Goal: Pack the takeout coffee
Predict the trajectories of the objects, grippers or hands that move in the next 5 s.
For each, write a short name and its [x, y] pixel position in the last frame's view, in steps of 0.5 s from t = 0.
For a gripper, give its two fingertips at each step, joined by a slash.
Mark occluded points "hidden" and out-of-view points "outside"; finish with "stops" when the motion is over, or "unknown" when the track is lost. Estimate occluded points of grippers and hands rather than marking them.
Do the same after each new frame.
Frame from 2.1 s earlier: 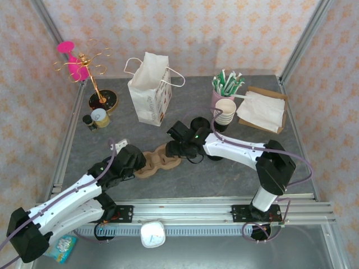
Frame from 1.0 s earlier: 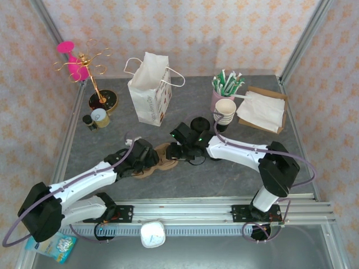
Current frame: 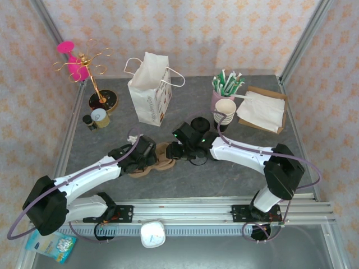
robot's left gripper: [145, 158]/[153, 156] [145, 156]/[152, 154] [146, 159]/[154, 156] [140, 154]/[149, 150] [123, 161]/[130, 156] [121, 164]/[128, 159] [122, 164]/[128, 159] [127, 164]/[133, 159] [135, 166]/[141, 162] stops
robot's right gripper: [169, 154]/[177, 155] [169, 150]/[179, 151] [168, 151]/[177, 153] [161, 149]/[172, 149] [148, 159]/[160, 156] [148, 161]/[159, 158] [146, 157]/[155, 156] [143, 151]/[156, 151] [156, 160]/[165, 154] [156, 168]/[162, 161] [156, 169]/[161, 163]

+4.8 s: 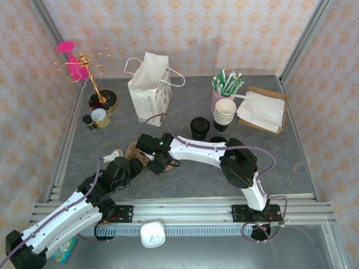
brown pulp cup carrier stack: [150, 157] [151, 157] [151, 157] [151, 157] [151, 158] [151, 159] [150, 160] [151, 161] [150, 163] [148, 165] [146, 167]
robot's left gripper: [134, 167]/[140, 162] [134, 168]/[140, 163] [134, 170]/[140, 165] [136, 168]/[142, 164] [137, 168]/[142, 163] [142, 168]/[147, 164] [143, 168]/[147, 163] [143, 170]/[147, 165] [142, 165]/[146, 160] stops
robot's right gripper: [157, 169]/[162, 164] [157, 168]/[161, 163] [157, 166]/[160, 163] [156, 169]/[160, 164] [158, 169]/[161, 166] [155, 167]/[157, 165] [154, 167]/[156, 165] [155, 163]/[156, 162] [156, 162]/[157, 161] [153, 165]/[154, 164] [154, 164]/[154, 164]

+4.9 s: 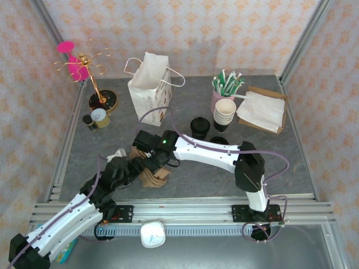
brown pulp cup carrier: [151, 161] [152, 158] [152, 155] [155, 152] [163, 150] [164, 154] [162, 160] stops
brown pulp cup carrier stack: [146, 167] [146, 167] [146, 167] [144, 166] [141, 165] [139, 167] stops
robot's left gripper: [140, 166]/[145, 161] [140, 166]/[144, 162] [139, 165]/[140, 163] [136, 165]/[138, 163] [127, 170]/[132, 164] [120, 166]/[127, 159] [120, 160]/[127, 154] [126, 157]/[133, 151] [121, 157]/[129, 150] stops
robot's right gripper: [154, 164]/[154, 164] [155, 163]/[155, 163] [156, 157]/[156, 157] [161, 149]/[161, 149] [174, 150]/[174, 150] [166, 163]/[169, 160] [157, 153]/[171, 145] [163, 171]/[169, 154] [166, 171]/[165, 153] [165, 170]/[162, 154] [164, 166]/[162, 156]

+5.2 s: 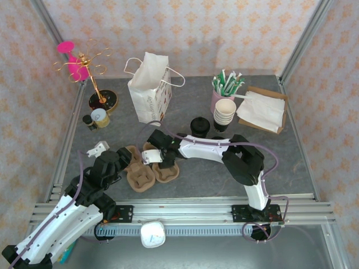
brown pulp cup carrier: [161, 162] [163, 156] [182, 143] [196, 133] [201, 127] [201, 123] [199, 117] [197, 112] [197, 111] stops
brown pulp cup carrier stack: [137, 169] [136, 169] [136, 169] [136, 169] [130, 169] [120, 168] [118, 168] stops
white paper bag: [151, 90] [151, 90] [151, 90] [151, 90] [151, 90] [151, 90] [151, 90] [151, 90] [151, 90] [153, 93] [159, 106]
robot's left gripper: [120, 157]/[127, 151] [120, 155]/[127, 149] [136, 153]/[143, 149] [162, 171]/[170, 169] [160, 173]/[169, 170] [132, 173]/[141, 168] [126, 118]/[136, 108] [135, 92]/[142, 81] [141, 94]/[146, 85] [140, 93]/[141, 92] [139, 106]/[139, 105]
robot's right gripper: [162, 164]/[161, 156] [163, 158]/[163, 150] [176, 146]/[180, 140] [199, 128]/[206, 125] [201, 127]/[208, 125] [200, 122]/[206, 119] [198, 115]/[204, 112] [195, 111]/[202, 108] [195, 111]/[201, 108] [196, 112]/[202, 109] [195, 108]/[200, 105]

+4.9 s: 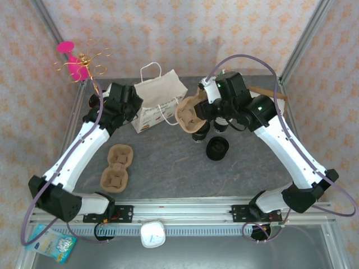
brown pulp cup carrier: [197, 109] [185, 113] [172, 118] [166, 122] [161, 124] [160, 123] [160, 123] [160, 122] [160, 123] [160, 128] [163, 128]
white paper bag: [157, 101] [168, 126] [167, 137] [162, 139] [160, 140] stops
robot's left gripper: [136, 101]/[137, 101] [151, 125]/[151, 125] [145, 135]/[146, 134] [141, 140]/[141, 139] [132, 141]/[135, 135] [129, 137]/[133, 130] [136, 137]/[138, 134] [136, 135]/[138, 133] [137, 133]/[138, 133] [135, 135]/[135, 135] [130, 135]/[130, 134]
robot's right gripper: [196, 109]/[202, 106] [182, 111]/[187, 108] [171, 117]/[175, 114] [160, 123]/[164, 120] [162, 124]/[165, 122] [163, 123]/[166, 121] [162, 123]/[165, 121] [163, 118]/[166, 117] [162, 119]/[166, 118] [164, 127]/[167, 125] [166, 126]/[170, 124]

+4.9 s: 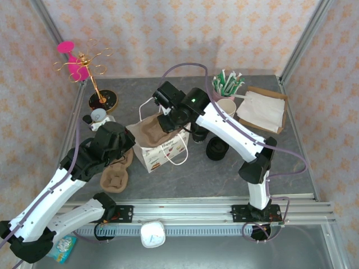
brown pulp cup carrier: [163, 128] [163, 128] [159, 129] [159, 132] [159, 135] [159, 138] [160, 141] [160, 143] [161, 145] [161, 148] [162, 149]
robot's right gripper: [165, 126]/[169, 124] [165, 127]/[169, 125] [161, 128]/[166, 126] [160, 132]/[164, 130] [160, 136]/[164, 133] [160, 138]/[164, 135] [159, 140]/[163, 137] [157, 141]/[165, 136] [155, 143]/[165, 137] [151, 144]/[168, 134] [148, 138]/[167, 127]

